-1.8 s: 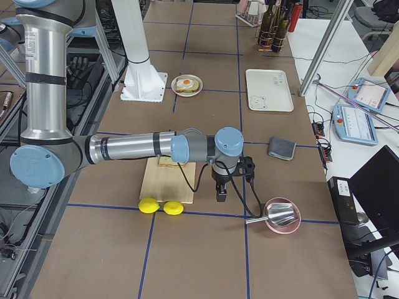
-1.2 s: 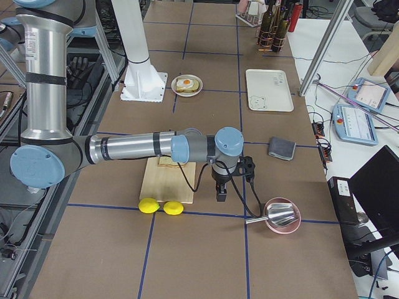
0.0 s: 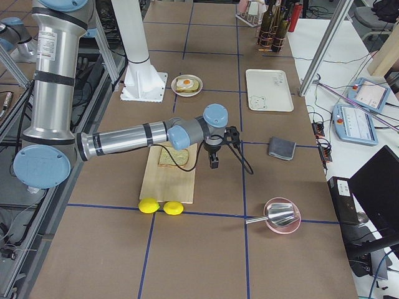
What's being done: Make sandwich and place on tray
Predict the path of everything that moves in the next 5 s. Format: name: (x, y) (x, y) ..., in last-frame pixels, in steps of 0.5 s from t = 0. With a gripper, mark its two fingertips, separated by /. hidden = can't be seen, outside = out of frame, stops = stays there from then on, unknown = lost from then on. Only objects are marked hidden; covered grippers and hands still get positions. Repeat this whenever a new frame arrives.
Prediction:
bread slice: (173, 157) (173, 157) (173, 157) (173, 157) (173, 157) (174, 154) (176, 144) (179, 125) (185, 102) (189, 83) (189, 82)
robot's right gripper: (209, 149)/(212, 166) (191, 146)/(190, 163) (178, 151)/(175, 165) (175, 157)/(171, 169) (173, 162)/(171, 167) (174, 160)/(173, 162) (175, 151)/(175, 152) (184, 124)/(184, 125) (191, 93)/(190, 94) (189, 82)/(189, 83) (187, 83)/(186, 84)

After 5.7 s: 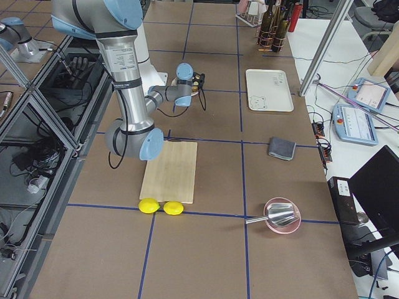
bread slice: (188, 80) (188, 80) (188, 80) (188, 80) (188, 80) (188, 80) (197, 79) (206, 79) (214, 78) (233, 80) (251, 81)
white plate with egg on toast: (187, 85) (187, 85) (187, 85) (187, 85) (187, 85) (187, 85) (196, 85) (204, 84) (213, 83) (231, 85) (249, 87)
robot's left gripper: outside (220, 18)/(218, 19) (207, 45)/(208, 45) (191, 64)/(192, 65) (188, 74)/(189, 76) (185, 76)/(186, 78) (185, 78)/(186, 79) (185, 77)/(186, 78) (205, 77)/(205, 77) (234, 80)/(234, 80) (251, 79)/(252, 79)
robot's right gripper: (188, 80)/(186, 87) (198, 86)/(194, 101) (207, 104)/(202, 119) (209, 112)/(205, 128) stops

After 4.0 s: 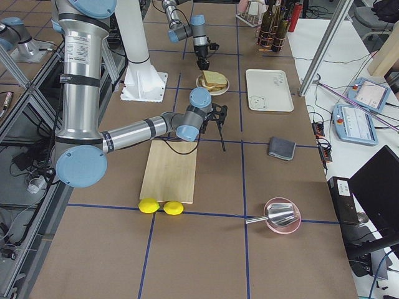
bread slice: (214, 78) (233, 80) (251, 81) (270, 83) stops
white plate with egg on toast: (213, 83) (231, 85) (249, 87) (267, 88) stops
robot's left gripper: (205, 77)/(205, 77) (234, 80)/(234, 80) (251, 79)/(252, 79) (253, 81)/(254, 81) (249, 74)/(251, 74) (237, 54)/(238, 56) (237, 25)/(234, 30) outside/(231, 1) outside outside outside
robot's right gripper: (208, 113)/(204, 129) (209, 114)/(204, 130) (209, 114)/(205, 130) (209, 113)/(205, 129) (211, 114)/(206, 131) (219, 125)/(215, 142) (223, 142)/(223, 160) (220, 161)/(223, 181) (217, 168)/(218, 189) (217, 171)/(218, 192) (216, 174)/(216, 196)

